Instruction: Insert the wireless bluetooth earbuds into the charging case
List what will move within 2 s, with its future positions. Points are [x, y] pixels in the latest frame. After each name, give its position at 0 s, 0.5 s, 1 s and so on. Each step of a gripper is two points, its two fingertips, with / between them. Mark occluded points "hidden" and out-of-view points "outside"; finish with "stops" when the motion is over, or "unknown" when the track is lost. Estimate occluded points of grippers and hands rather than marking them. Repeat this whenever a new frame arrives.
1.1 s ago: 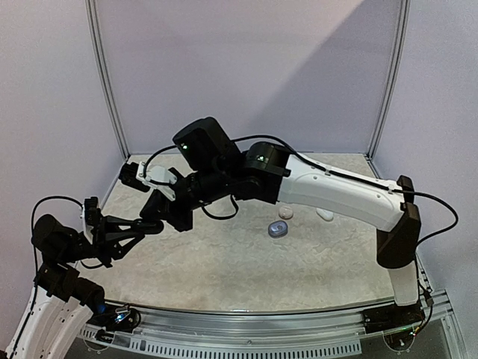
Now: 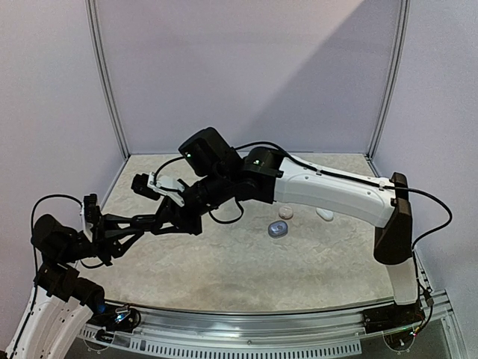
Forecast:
black earbud charging case: [146, 223] [187, 220] [234, 234] [236, 242] [236, 242]
robot's left gripper: [141, 222]/[142, 230] [129, 195]/[141, 221] [125, 191]/[139, 214] [119, 188]/[137, 204] [90, 196]/[115, 192]
robot's right gripper: [153, 230]/[154, 225] [195, 212]/[198, 209] [237, 248]/[242, 247] [228, 224]/[250, 217] [332, 171]/[359, 174]

